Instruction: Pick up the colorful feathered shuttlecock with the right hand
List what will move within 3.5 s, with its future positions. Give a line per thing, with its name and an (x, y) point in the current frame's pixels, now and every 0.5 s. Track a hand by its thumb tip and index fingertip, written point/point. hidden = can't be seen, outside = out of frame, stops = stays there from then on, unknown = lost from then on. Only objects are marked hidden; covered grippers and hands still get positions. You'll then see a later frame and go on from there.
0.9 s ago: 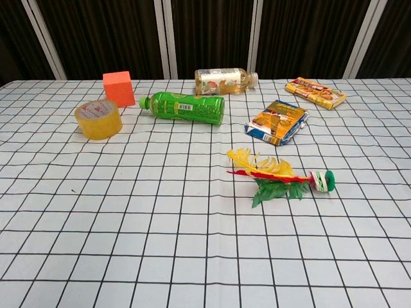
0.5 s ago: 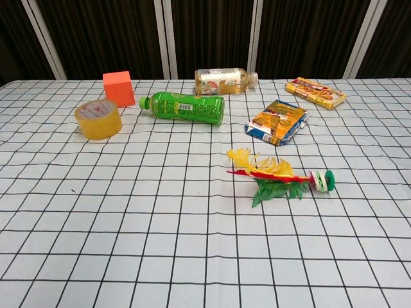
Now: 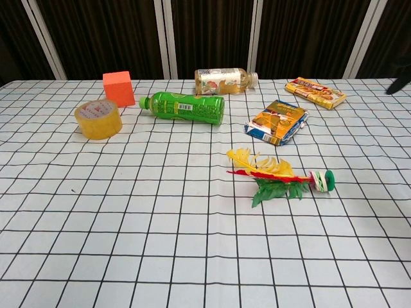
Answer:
colorful feathered shuttlecock: (281, 178) (281, 178) (281, 178) (281, 178) (281, 179) (274, 170) (282, 148) (300, 133)
right robot hand: (410, 122)/(387, 92) (288, 168)/(270, 150) (250, 177)/(241, 166) (245, 178)/(240, 169) (241, 178)/(236, 175) (243, 153)/(241, 149) (270, 114)/(270, 108) (308, 93)/(307, 80)

